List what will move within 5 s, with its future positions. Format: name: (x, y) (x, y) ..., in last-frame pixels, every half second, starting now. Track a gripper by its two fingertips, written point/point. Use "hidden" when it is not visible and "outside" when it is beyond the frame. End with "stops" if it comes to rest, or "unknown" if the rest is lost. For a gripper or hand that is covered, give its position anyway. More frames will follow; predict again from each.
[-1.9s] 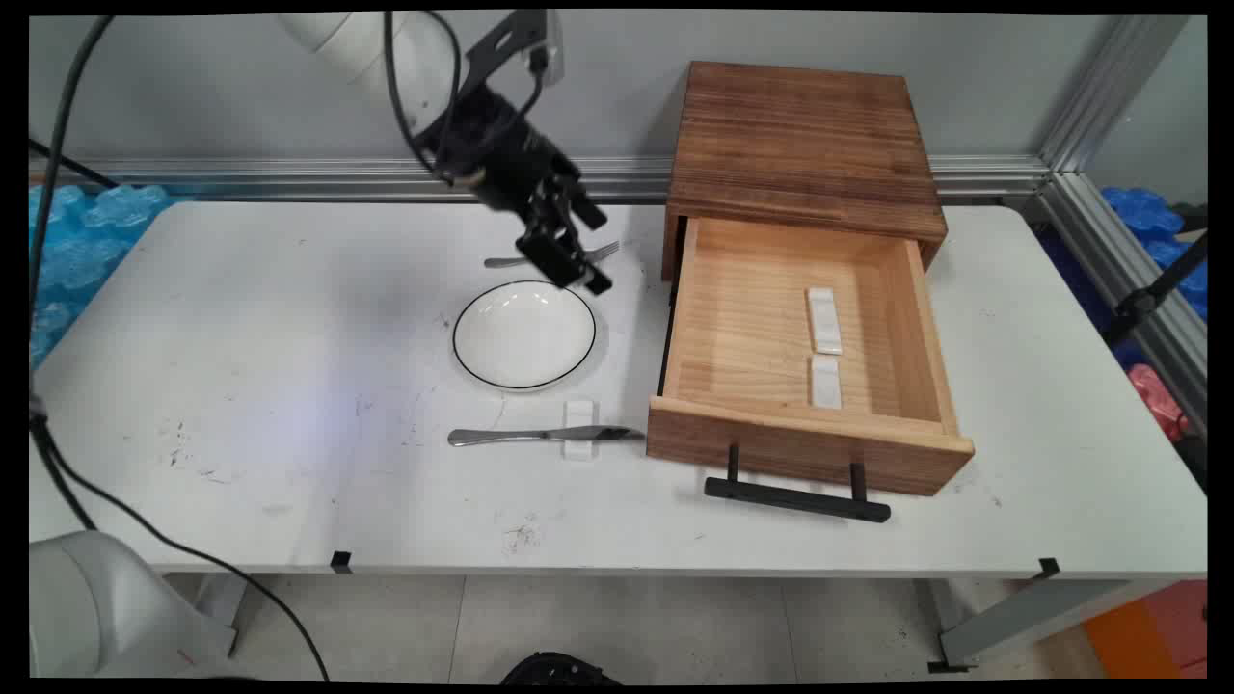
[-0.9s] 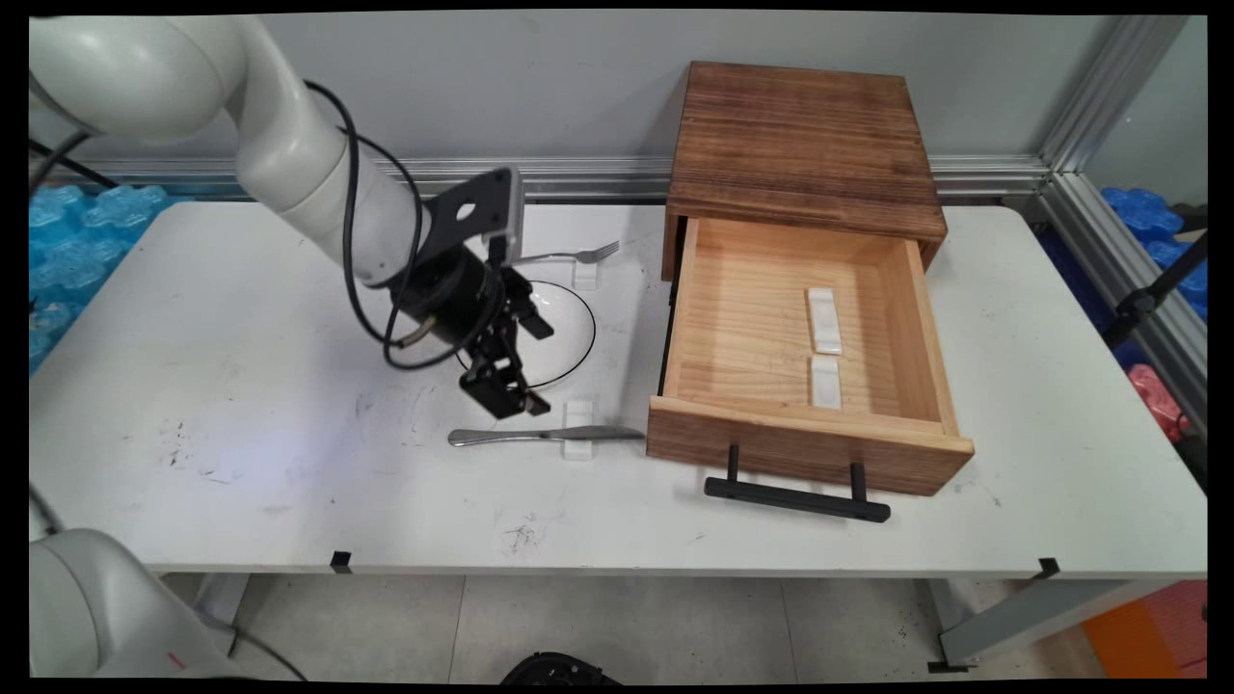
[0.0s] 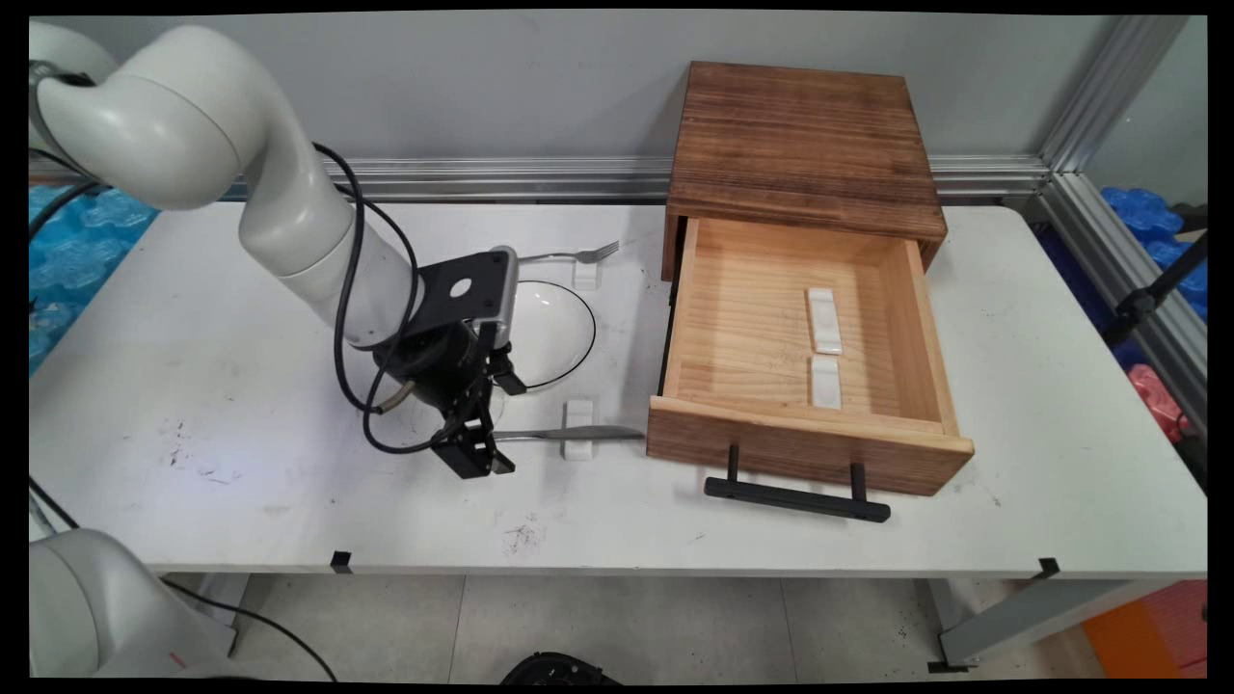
black robot gripper: (505, 467)/(519, 387) (503, 468)/(511, 391) (510, 464)/(514, 390) (520, 461)/(523, 387) (531, 457)/(535, 384) (531, 459)/(537, 385) (528, 463)/(534, 390) stops

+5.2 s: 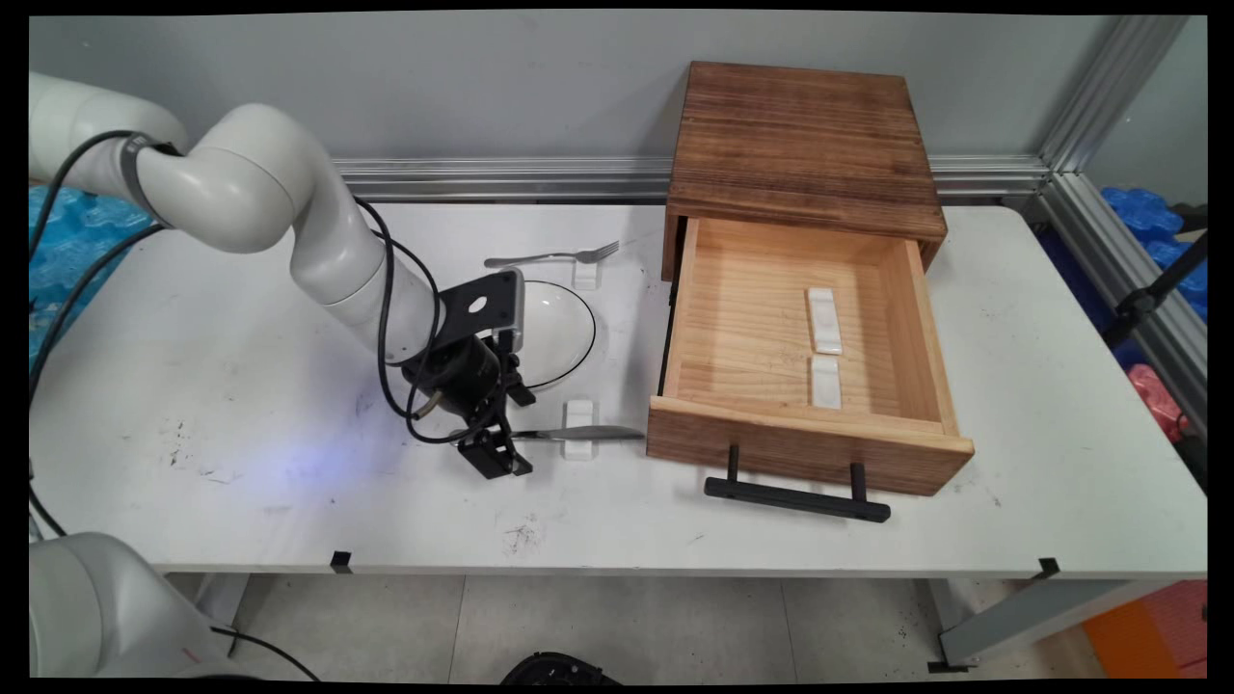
silver table knife: (546, 436) (546, 436) (544, 437) (542, 440) (539, 440) (537, 428) (533, 415) (527, 389) (537, 353) (571, 308) (630, 266)
black robot gripper: (524, 468)/(528, 399) (526, 467)/(530, 399) (525, 460)/(528, 409) (523, 452)/(525, 422) (520, 444)/(522, 432) (518, 432)/(520, 421) (515, 419)/(518, 408) (507, 392)/(512, 382) (517, 355)/(523, 345) (552, 311)/(556, 301) (607, 270)/(610, 260)

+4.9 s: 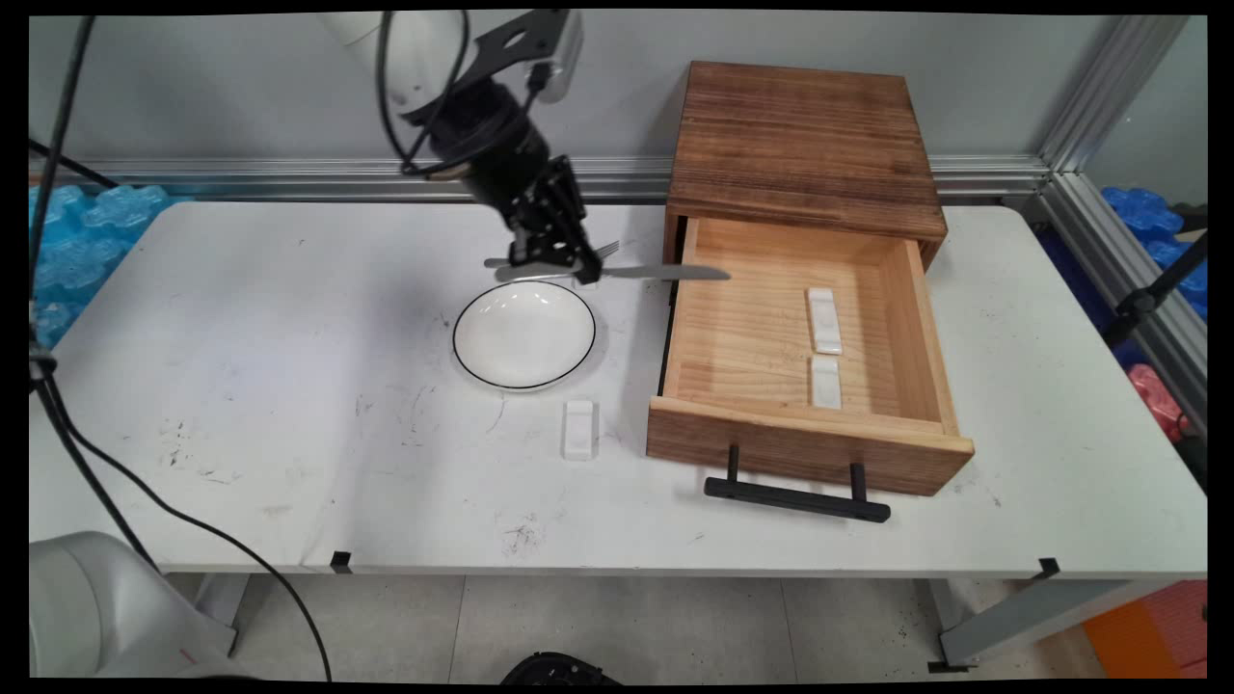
silver table knife: (613, 272) (677, 251) (740, 251) (775, 278) (796, 313) (805, 332) (819, 342) (821, 354) (816, 363) (809, 371) (804, 378)
black robot gripper: (590, 276)/(594, 266) (654, 255)/(656, 245) (717, 256)/(719, 245) (753, 284)/(755, 274) (773, 319)/(775, 307) (784, 336)/(786, 326) (798, 346)/(800, 337) (799, 358)/(801, 347) (797, 368)/(799, 357) (794, 374)/(796, 365) (785, 382)/(787, 372)

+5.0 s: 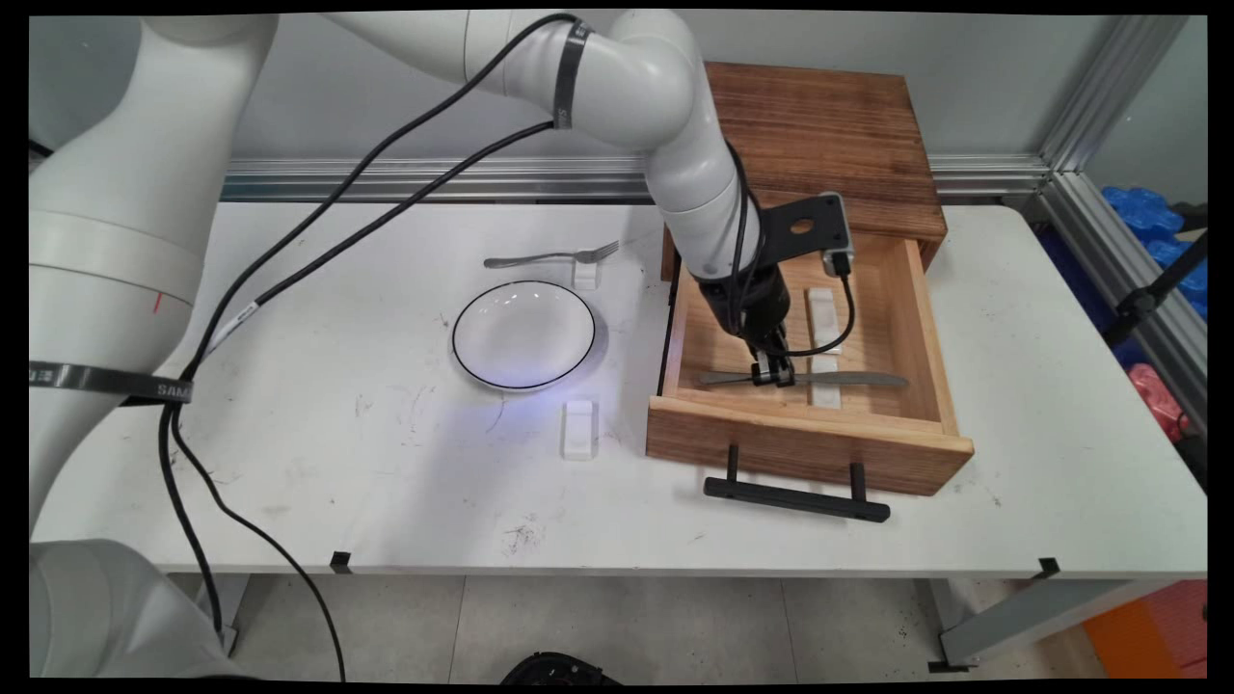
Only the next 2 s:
black robot gripper: (785, 382)/(787, 372) (781, 387)/(783, 377) (784, 391)/(786, 381) (787, 400)/(787, 373) (790, 409)/(787, 362)

